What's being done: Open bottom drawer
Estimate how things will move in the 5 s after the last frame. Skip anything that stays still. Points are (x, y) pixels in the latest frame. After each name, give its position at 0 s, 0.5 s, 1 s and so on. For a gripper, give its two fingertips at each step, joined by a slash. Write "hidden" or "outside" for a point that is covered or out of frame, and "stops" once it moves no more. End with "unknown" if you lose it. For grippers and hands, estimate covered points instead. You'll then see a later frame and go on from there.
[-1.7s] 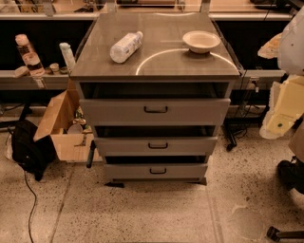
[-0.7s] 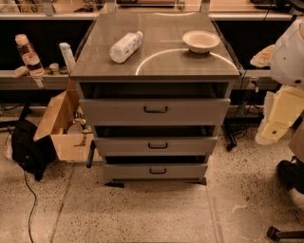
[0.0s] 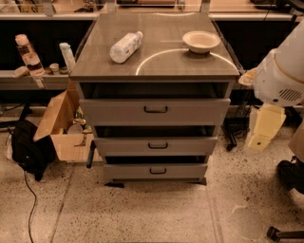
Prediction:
robot gripper with yellow fingers: (250, 151)/(239, 81) (239, 157)/(231, 94) (227, 159)/(221, 103) (215, 159)/(210, 108) (210, 160)/(198, 110) (210, 163)/(200, 111) (207, 168)/(200, 116) (203, 171)/(198, 122) (200, 173)/(195, 126) (199, 174)/(195, 131) (199, 177)/(197, 135)

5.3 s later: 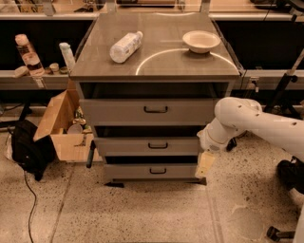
robot gripper with yellow fingers: (199, 178)/(198, 135) (197, 179)/(199, 138) (193, 181)/(196, 143) (190, 184)/(193, 149) (187, 187)/(190, 154) (185, 188)/(187, 157) (182, 188)/(186, 158) (181, 189)/(185, 160) (180, 189)/(184, 162) (178, 190)/(182, 164) (176, 190)/(179, 166)

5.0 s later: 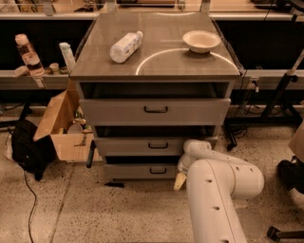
grey drawer with black handle: (156, 168) (156, 170) (155, 172) (155, 175) stops
robot gripper with yellow fingers: (176, 190)/(179, 166) (177, 185)/(178, 169) (178, 180)/(178, 172) (178, 184)/(178, 174) (179, 184)/(178, 176) (181, 185)/(180, 178) (184, 182)/(182, 177) (184, 192)/(182, 186) (181, 191)/(180, 185) (179, 187)/(179, 177) (179, 186)/(183, 162)

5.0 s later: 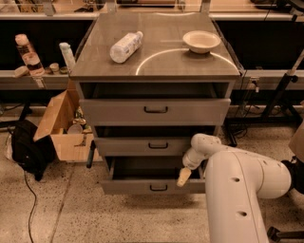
grey drawer with black handle: (155, 177) (155, 177) (155, 177) (155, 177) (155, 177) (155, 177) (156, 178) (156, 179) (156, 182) stops
robot gripper with yellow fingers: (179, 186)/(183, 162) (180, 181)/(182, 165) (180, 176)/(180, 167) (180, 174)/(179, 169) (178, 175)/(177, 170) (177, 177)/(175, 172) (176, 180)/(174, 176) (176, 182)/(175, 178) (177, 186)/(176, 181) (186, 194)/(183, 189) (199, 201)/(195, 196)

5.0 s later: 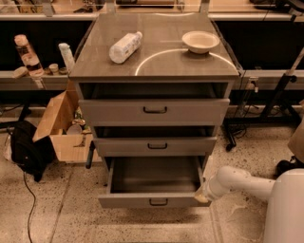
robot gripper with yellow fingers: (199, 201)/(195, 196) (195, 202)/(192, 196) (192, 199)/(191, 190) (183, 196)/(187, 169) (181, 191)/(185, 165) (181, 185)/(182, 172) (183, 181)/(181, 178) (182, 182)/(180, 178) (184, 186)/(182, 182) (188, 193)/(185, 189) (192, 205)/(189, 201)

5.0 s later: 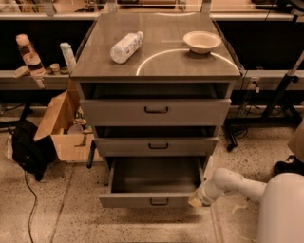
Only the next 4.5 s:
robot gripper with yellow fingers: (192, 205)/(189, 201) (191, 204)/(189, 199) (189, 201)/(186, 196) (186, 196)/(183, 192) (183, 191)/(181, 187) (181, 191)/(179, 187) (181, 194)/(180, 190) (184, 198)/(182, 194) (186, 201)/(184, 196) (198, 206)/(195, 201)

